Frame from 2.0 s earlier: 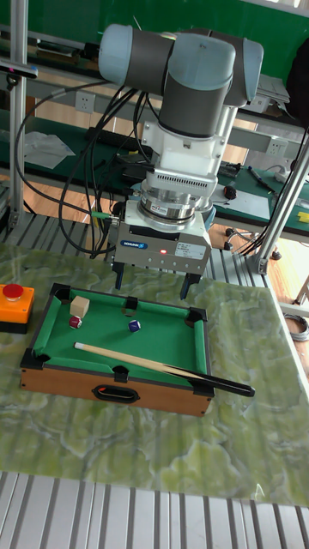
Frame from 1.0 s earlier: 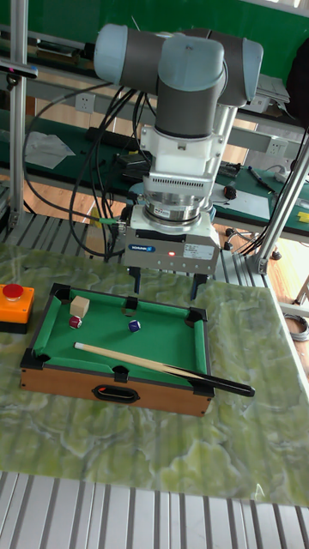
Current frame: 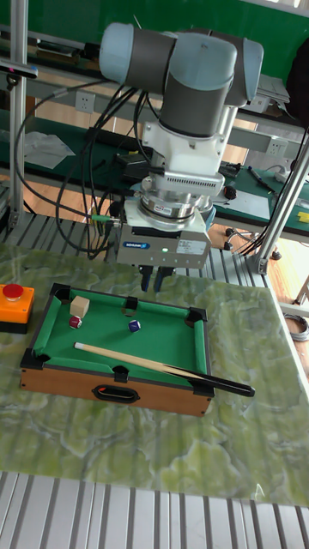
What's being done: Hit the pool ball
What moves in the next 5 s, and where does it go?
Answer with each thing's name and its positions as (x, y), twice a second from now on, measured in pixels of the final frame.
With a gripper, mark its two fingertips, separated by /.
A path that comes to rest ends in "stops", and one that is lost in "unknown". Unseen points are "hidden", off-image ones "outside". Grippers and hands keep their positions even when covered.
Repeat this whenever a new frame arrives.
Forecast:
robot gripper: (145, 290)/(156, 291) (142, 290)/(150, 290) (139, 289)/(144, 290) (143, 289)/(149, 290) (148, 289)/(154, 290) (153, 289)/(159, 289) (204, 281)/(210, 281) (255, 274)/(261, 272) (254, 276)/(262, 274) (251, 278)/(259, 276) (244, 280)/(252, 279)

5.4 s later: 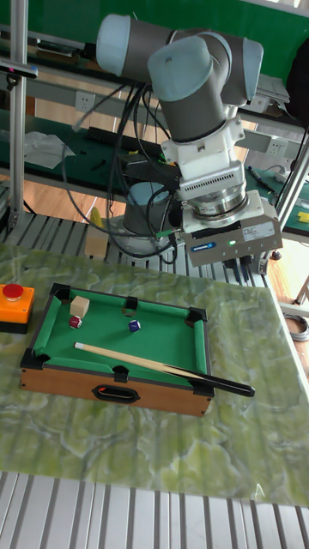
robot gripper: (239, 282)/(246, 280) (225, 285)/(233, 284) (214, 288)/(222, 288) (202, 289)/(210, 289) (191, 290)/(197, 290) (159, 286)/(165, 287) (148, 285)/(154, 286) (165, 288)/(172, 289) (160, 295)/(166, 295) (154, 301)/(161, 302) (152, 305)/(158, 306)

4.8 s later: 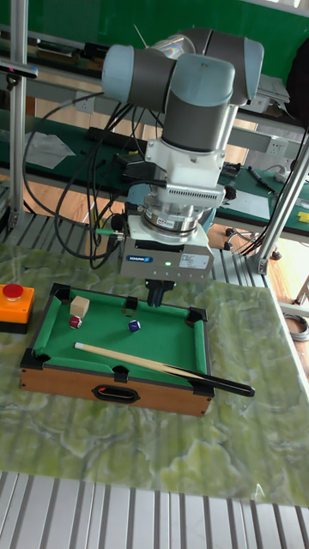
robot gripper: (151, 305)/(157, 306) (155, 304)/(162, 305) (160, 303)/(167, 303) (164, 302)/(171, 302) (166, 301)/(173, 301) (169, 301)/(175, 300) (171, 312)/(178, 312) (173, 326)/(179, 325) (173, 334)/(180, 333) stops

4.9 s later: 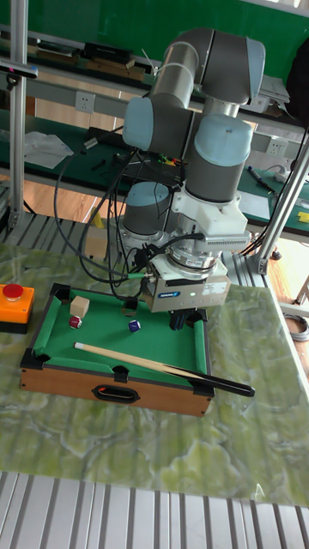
robot gripper: (173, 330)/(179, 329) (178, 343)/(183, 341) (182, 355)/(187, 353) (186, 368)/(191, 365) (179, 377)/(182, 372) (179, 380)/(181, 374) (183, 379)/(185, 373) (187, 378)/(189, 371) (190, 378)/(192, 368) (184, 377)/(186, 362) (178, 376)/(181, 357)

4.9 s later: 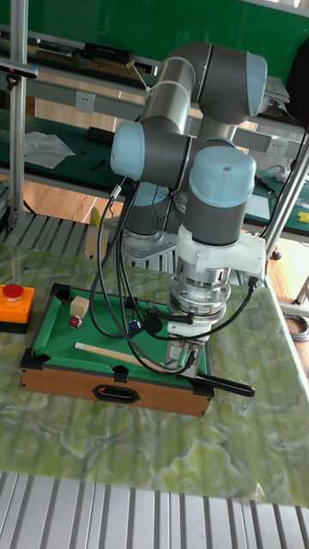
robot gripper: (179, 376)/(182, 358) (177, 377)/(181, 354) (175, 375)/(178, 353) (171, 373)/(176, 352) (170, 372)/(174, 353) (171, 375)/(174, 360) (173, 378)/(175, 367) (175, 379)/(177, 369) (176, 380)/(178, 370) (172, 379)/(175, 370) (173, 372)/(175, 363)

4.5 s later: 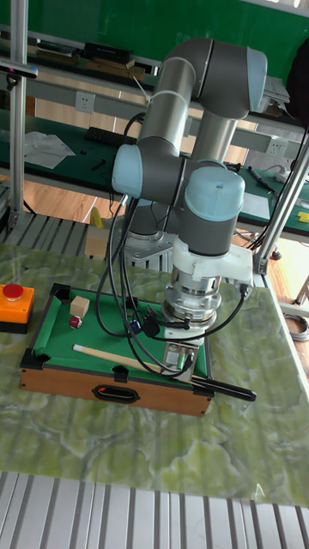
wooden pool cue with black handle: (168, 373) (171, 367) (174, 360) (179, 356) (175, 353) (166, 349) (167, 352) (169, 358) (172, 363) (172, 369) (171, 375)
robot gripper: (172, 379)/(175, 370) (173, 372)/(175, 363) (173, 365)/(176, 357) (176, 360)/(180, 352) (170, 357)/(177, 350) (159, 352)/(170, 347) (158, 355)/(171, 352) (161, 360)/(175, 358) (163, 365)/(178, 365) (163, 370)/(178, 371) (162, 376)/(178, 377)

